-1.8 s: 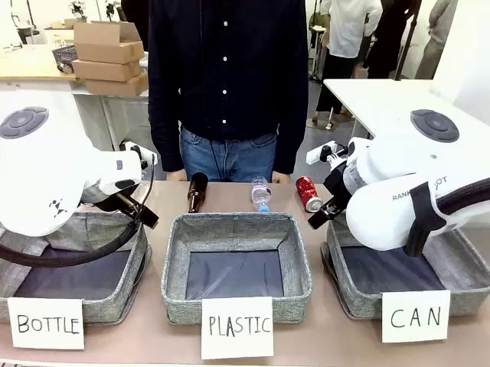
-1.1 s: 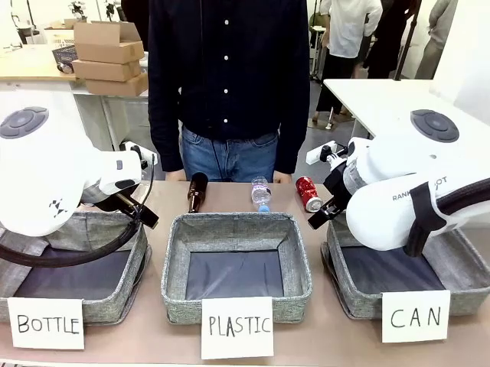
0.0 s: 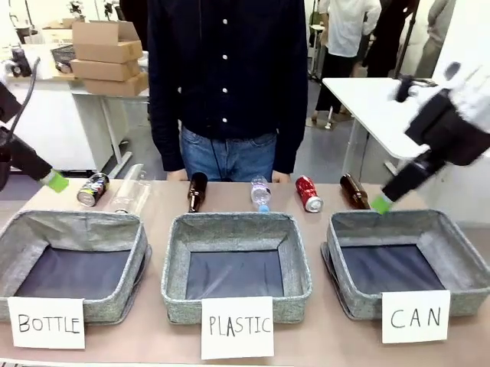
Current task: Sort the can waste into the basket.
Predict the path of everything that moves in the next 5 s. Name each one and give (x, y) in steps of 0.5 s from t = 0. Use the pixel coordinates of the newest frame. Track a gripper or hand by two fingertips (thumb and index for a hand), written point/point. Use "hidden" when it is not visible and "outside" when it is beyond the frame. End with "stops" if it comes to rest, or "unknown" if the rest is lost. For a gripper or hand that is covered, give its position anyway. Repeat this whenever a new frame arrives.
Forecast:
large clear plastic bottle: (131, 194) (131, 194) (131, 194) (131, 194) (131, 194) (165, 150) (198, 106) (232, 61) (234, 257) (234, 269) (234, 269)
hand on the left: (185, 183)/(178, 190) (185, 183)/(178, 190) (185, 183)/(178, 190) (169, 145)/(165, 160) (153, 184)/(122, 185) (167, 136)/(161, 152) (182, 87)/(200, 120) (196, 38)/(239, 87) (232, 241)/(217, 254) (196, 181)/(186, 190) (173, 181)/(167, 188)
hand on the right: (273, 183)/(280, 189) (273, 183)/(280, 189) (273, 183)/(279, 189) (273, 183)/(279, 189) (273, 182)/(280, 188) (273, 182)/(280, 188) (273, 181)/(280, 187) (273, 181)/(279, 187) (278, 177)/(282, 182) (270, 178)/(276, 183) (257, 177)/(265, 183)
robot's left gripper: (60, 192)/(40, 173) (58, 189)/(44, 179) outside/(20, 171) (15, 134)/(33, 171) (4, 136)/(25, 173) stops
robot's right gripper: (403, 191)/(378, 206) (398, 196)/(378, 196) (463, 176)/(478, 134) (478, 164)/outside (477, 167)/outside (363, 172)/(337, 155) (355, 179)/(328, 169) (342, 187)/(315, 182) (325, 198)/(299, 198) (320, 202)/(294, 204) (309, 204)/(305, 205)

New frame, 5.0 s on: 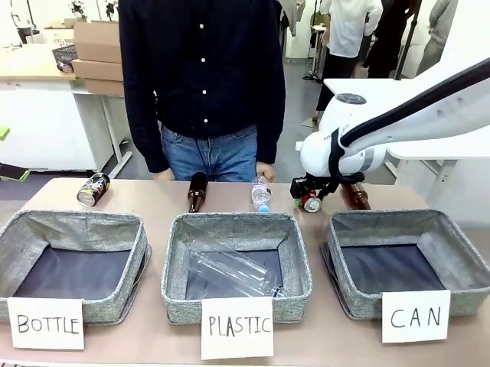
crushed red can: (309, 194) (307, 194) (307, 184) (355, 181) (410, 209) (408, 244) (392, 263) stops
brown glass bottle: (197, 193) (197, 193) (197, 193) (198, 194) (217, 115) hidden hidden (121, 167) (94, 228) (79, 269) (87, 273)
hand on the left: (173, 181)/(167, 188) (175, 182)/(168, 189) (191, 171)/(184, 176) (205, 182)/(191, 188) (213, 103)/(222, 125) outside outside (144, 170)/(100, 161) (115, 232)/(72, 225) (103, 211)/(74, 218) (185, 183)/(177, 190)
hand on the right: (257, 177)/(265, 183) (260, 179)/(267, 184) (269, 181)/(277, 186) (276, 183)/(283, 188) (276, 183)/(283, 189) (274, 183)/(281, 189) (273, 183)/(280, 189) (273, 182)/(279, 188) (275, 181)/(281, 185) (275, 180)/(281, 184) (269, 181)/(276, 187)
robot's right gripper: (309, 204)/(305, 205) (313, 202)/(300, 204) (313, 198)/(300, 199) (337, 175)/(327, 173) (436, 237)/(431, 239) (433, 237)/(427, 240) (430, 226)/(419, 230) (414, 201)/(405, 189) (406, 124)/(422, 79) (407, 139)/(417, 98) (409, 138)/(418, 97)

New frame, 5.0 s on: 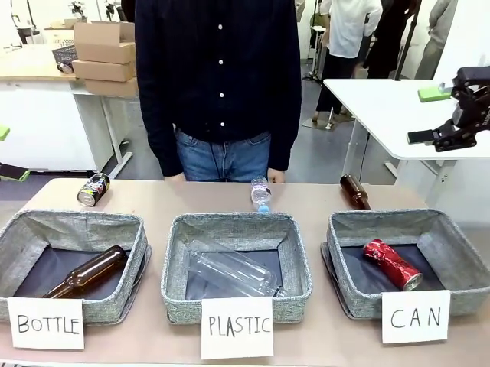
small water bottle with blue cap: (261, 194) (261, 194) (261, 194) (261, 194) (261, 194) (253, 131) (246, 67) (238, 4) (242, 58) (245, 112) (249, 166)
black soda can: (93, 190) (93, 190) (93, 190) (93, 190) (93, 190) (93, 190) (93, 190) (93, 190) (94, 181) (94, 172) (94, 163)
hand on the left: (185, 183)/(177, 190) (177, 183)/(170, 190) (174, 183)/(167, 190) (186, 183)/(179, 190) (189, 183)/(182, 190) (189, 183)/(182, 190) (189, 183)/(182, 190) (189, 183)/(182, 190) (185, 183)/(178, 190) (180, 183)/(173, 190) (176, 183)/(169, 190)
hand on the right: (269, 181)/(276, 187) (259, 180)/(266, 185) (260, 180)/(268, 185) (260, 171)/(265, 176) (248, 195)/(269, 199) outside outside outside outside outside outside
robot's left gripper: (5, 137)/(26, 173) (25, 142)/(33, 173) (86, 167)/(60, 170) (88, 171)/(59, 171) (108, 184)/(80, 183) (112, 184)/(85, 183) (108, 185)/(80, 184) (105, 189)/(89, 189) (104, 190)/(91, 190) (103, 185)/(91, 186) (107, 155)/(96, 159)

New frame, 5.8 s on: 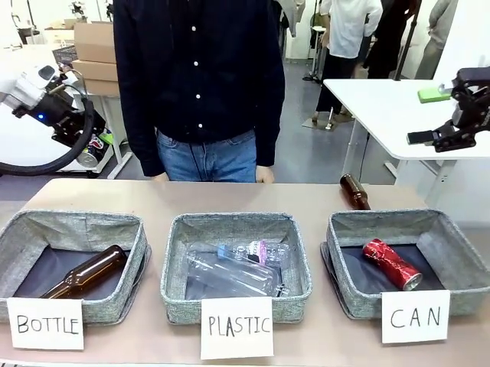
black soda can: (94, 148) (108, 149) (168, 151) (253, 177) (337, 203) (421, 229) (400, 240) (379, 252) (375, 255) stops
hand on the left: (168, 183)/(162, 190) (175, 184)/(168, 191) (191, 184)/(183, 191) outside outside outside outside outside outside (202, 153)/(196, 162) (221, 110)/(218, 124)
hand on the right: (257, 180)/(265, 186) (275, 182)/(286, 186) (338, 189)/(364, 184) outside outside outside outside outside outside outside outside
robot's left gripper: (109, 150)/(98, 155) (124, 140)/(114, 145) (190, 144)/(184, 144) (390, 183)/(378, 168) (446, 217)/(435, 202) (452, 236)/(431, 210) (447, 238)/(424, 208) (383, 234)/(361, 208) (219, 182)/(199, 180) (138, 133)/(118, 149) (27, 69)/(37, 111)
robot's right gripper: (409, 139)/(419, 98) (412, 137)/(422, 96) outside outside outside outside outside outside outside (451, 144)/(463, 100) (366, 130)/(371, 79)

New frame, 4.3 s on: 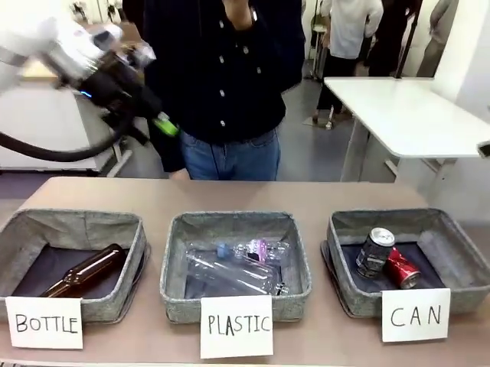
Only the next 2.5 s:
hand on the left: (188, 181)/(181, 188) (221, 110)/(218, 124) outside outside (55, 265)/(20, 261) (94, 205)/(75, 202)
hand on the right: outside outside outside (240, 128)/(247, 143) (270, 166)/(273, 173) (274, 177)/(277, 182)
robot's left gripper: (173, 135)/(152, 146) (79, 99)/(73, 131) (26, 71)/(37, 112) (34, 70)/(43, 111) stops
robot's right gripper: (481, 153)/outside (390, 128)/(404, 75) (374, 128)/(383, 75) (377, 127)/(387, 73) stops

